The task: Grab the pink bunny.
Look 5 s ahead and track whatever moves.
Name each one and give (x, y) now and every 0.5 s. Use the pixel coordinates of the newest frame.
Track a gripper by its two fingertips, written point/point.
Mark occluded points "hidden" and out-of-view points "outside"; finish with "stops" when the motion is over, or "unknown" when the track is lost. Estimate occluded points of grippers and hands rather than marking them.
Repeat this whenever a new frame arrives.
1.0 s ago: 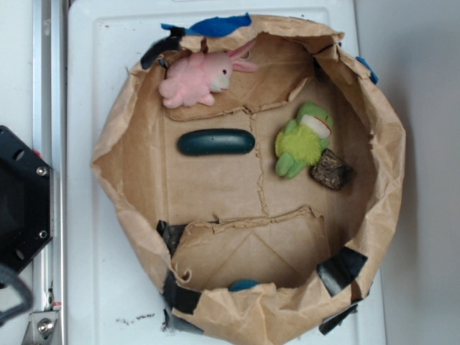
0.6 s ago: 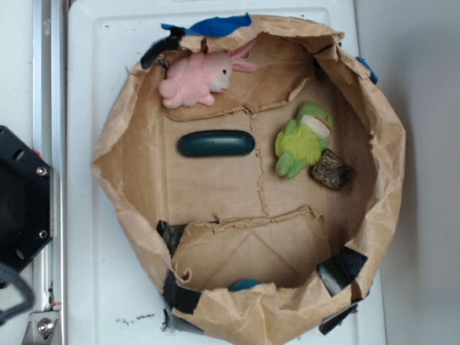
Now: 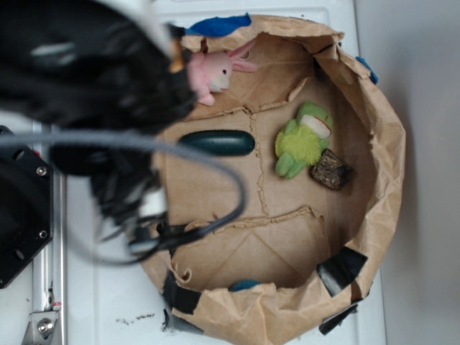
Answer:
robot's right gripper: (148, 104)/(159, 205) (201, 87)/(228, 169) (198, 113)/(236, 186) (222, 118)/(261, 186) (220, 132)/(261, 192) (184, 86)/(217, 149) (195, 84)/(223, 149) (196, 84)/(224, 149) (233, 87)/(267, 148) (217, 90)/(248, 148) (219, 93)/(249, 149)

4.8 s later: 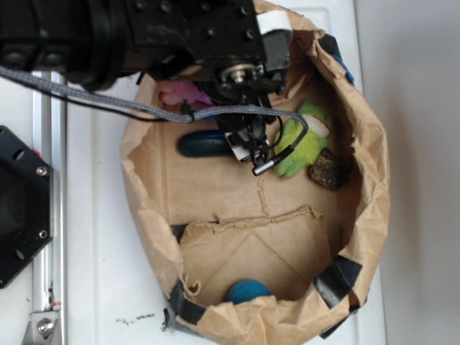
pink plush bunny: (202, 77) (202, 77) (202, 77) hidden hidden hidden (208, 84) (209, 85) (209, 85) (211, 96) (215, 116)
dark green toy cucumber: (216, 143) (206, 142) (194, 143) (186, 145) (185, 146) (186, 146) (187, 147) (186, 147) (186, 147) (186, 152) (187, 161)
blue ball: (249, 301) (249, 301) (249, 301) (249, 300) (250, 299) (244, 288) (238, 274) (234, 274) (229, 276) (230, 280) (233, 290)
robot's right gripper: (218, 92)/(249, 149) (218, 90)/(248, 146) (189, 66)/(224, 120) (186, 68)/(222, 121) (188, 62)/(229, 109) (196, 67)/(238, 111) (203, 72)/(238, 111) (207, 77)/(231, 105) (208, 80)/(228, 102) (207, 82)/(226, 104) (224, 111)/(243, 137)

